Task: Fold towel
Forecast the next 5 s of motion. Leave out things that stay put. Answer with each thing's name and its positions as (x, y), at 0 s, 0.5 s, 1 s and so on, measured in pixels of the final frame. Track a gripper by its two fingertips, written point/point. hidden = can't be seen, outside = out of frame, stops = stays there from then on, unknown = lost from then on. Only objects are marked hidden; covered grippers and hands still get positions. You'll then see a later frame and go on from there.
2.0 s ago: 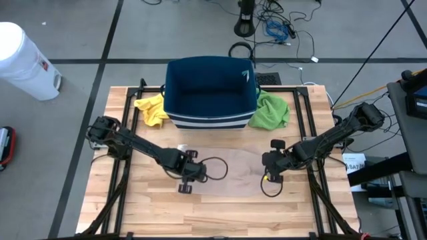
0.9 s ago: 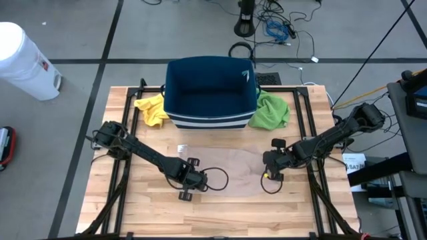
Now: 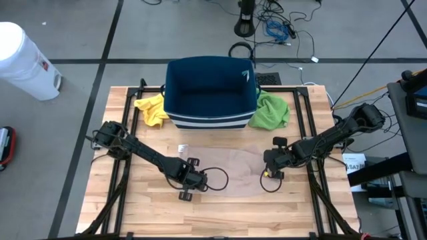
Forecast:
robot's right gripper: (269, 161)/(269, 157) (270, 163)/(270, 160) (268, 163)/(268, 163) (258, 150)/(258, 150) (255, 150)/(255, 149) (261, 151)/(262, 144) (265, 171)/(264, 163) (273, 198)/(270, 191) (272, 193)/(271, 188) (272, 188)/(271, 183) (270, 184)/(270, 184)

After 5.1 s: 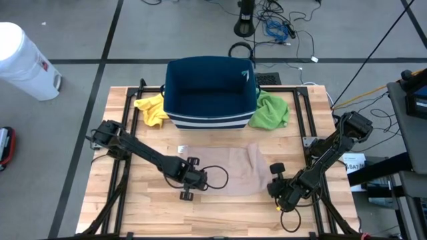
pale pink towel: (225, 171) (225, 171) (225, 171) (225, 171) (225, 171) (230, 192) (232, 182) (231, 170) (230, 157) (229, 174) (228, 177)
robot's left gripper: (197, 181)/(197, 184) (192, 187)/(190, 194) (185, 188)/(183, 197) (184, 188)/(183, 194) (187, 187)/(187, 187) (183, 173)/(183, 173) (180, 170)/(180, 170) (184, 152)/(184, 152) (183, 148)/(183, 148) (183, 182)/(181, 186) (189, 184)/(186, 191)
robot's right gripper: (270, 184)/(270, 184) (270, 184)/(270, 184) (270, 184)/(270, 184) (270, 184)/(270, 184) (269, 187)/(269, 187) (280, 188)/(280, 188) (287, 178)/(287, 178) (280, 162)/(280, 162) (279, 162)/(279, 162) (280, 190)/(277, 185) (276, 189)/(273, 181)

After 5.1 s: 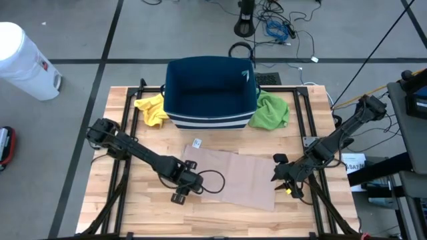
robot's left gripper: (192, 184)/(190, 191) (210, 184)/(208, 191) (219, 183)/(217, 190) stops
robot's right gripper: (275, 189)/(272, 182) (273, 198)/(270, 190) (272, 211)/(269, 203) (269, 209)/(267, 202) (269, 204)/(269, 204) (264, 196)/(264, 196) (239, 187)/(239, 187) (237, 186)/(233, 180) (260, 182)/(257, 173) (266, 183)/(263, 176) (263, 180)/(263, 180)

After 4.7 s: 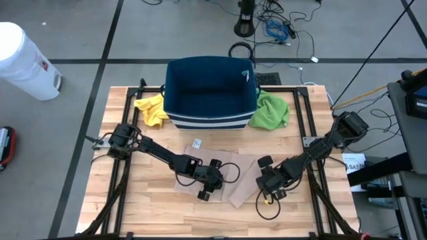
robot's right gripper: (265, 183)/(263, 177) (261, 177)/(261, 177) (248, 170)/(248, 170) (240, 164)/(239, 162) (249, 153)/(248, 146) (250, 179)/(247, 172) (237, 201)/(235, 194) (237, 201)/(235, 194) (238, 197)/(237, 193) (239, 203)/(238, 197) (240, 198)/(239, 192)

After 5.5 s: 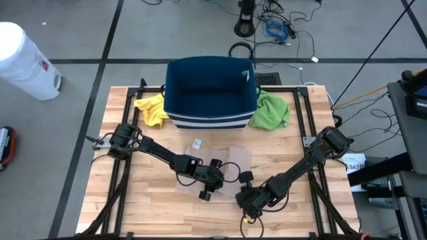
robot's right gripper: (239, 196)/(239, 194) (242, 197)/(242, 197) (247, 199)/(247, 198) (246, 200)/(245, 197) (243, 201)/(242, 196) (243, 202)/(242, 197) (242, 198)/(242, 196) (244, 198)/(244, 198) (246, 200)/(246, 200) stops

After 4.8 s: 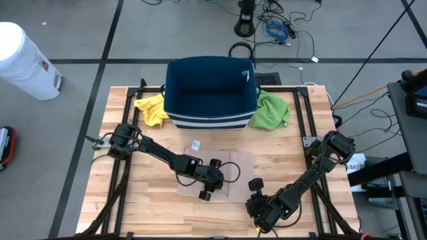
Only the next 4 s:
robot's left gripper: (222, 182)/(220, 189) (222, 182)/(220, 189) (222, 182)/(220, 189) (224, 183)/(222, 190) (226, 187)/(224, 194) (216, 171)/(216, 178) (217, 166)/(217, 173) (219, 168)/(219, 176) (213, 178)/(212, 185)
robot's right gripper: (248, 201)/(248, 201) (249, 203)/(249, 202) (251, 207)/(250, 200) (252, 199)/(251, 192) (245, 193)/(244, 186) (246, 184)/(244, 178) (245, 205)/(242, 198) (250, 190)/(248, 183) (251, 186)/(249, 180)

